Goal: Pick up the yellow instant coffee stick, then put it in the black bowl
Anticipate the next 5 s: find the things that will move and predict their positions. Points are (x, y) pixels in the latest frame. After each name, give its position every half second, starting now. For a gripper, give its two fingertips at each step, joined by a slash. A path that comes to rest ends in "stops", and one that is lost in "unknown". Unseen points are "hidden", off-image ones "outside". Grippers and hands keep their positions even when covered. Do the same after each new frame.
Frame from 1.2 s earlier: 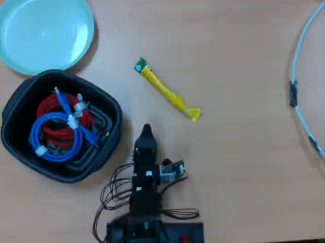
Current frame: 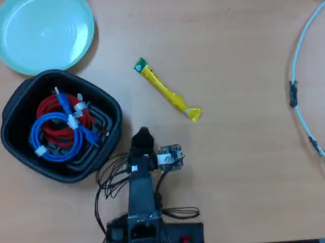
yellow instant coffee stick: (168, 92) (168, 92) (168, 92) (168, 92) (168, 92) (168, 92) (166, 93) (164, 95) (159, 96) (144, 89) (103, 87)
gripper: (139, 138)/(137, 163) (139, 108)/(136, 135) (148, 75)/(142, 101) (158, 76)/(148, 99) (157, 86)/(147, 106) (158, 81)/(148, 101) (159, 83)/(147, 102) (149, 101)/(148, 103) (147, 104)/(146, 105) (136, 88)/(135, 89) (99, 86)/(98, 88)

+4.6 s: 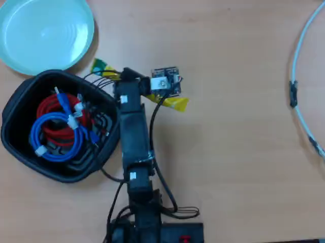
yellow instant coffee stick: (139, 87) (94, 87) (51, 101) (51, 108) (52, 115) (52, 119) stops
coiled blue cable: (60, 131) (60, 131) (60, 131) (59, 130) (57, 129) (55, 127) stops
gripper: (132, 87)/(131, 89) (87, 86)/(87, 88) (41, 101)/(41, 103) (41, 123)/(42, 124) (43, 124)/(44, 125) (37, 103)/(44, 126) (52, 111)/(57, 137) (65, 101)/(71, 129) (97, 98)/(107, 124) (133, 113)/(136, 140) (140, 137)/(141, 161)

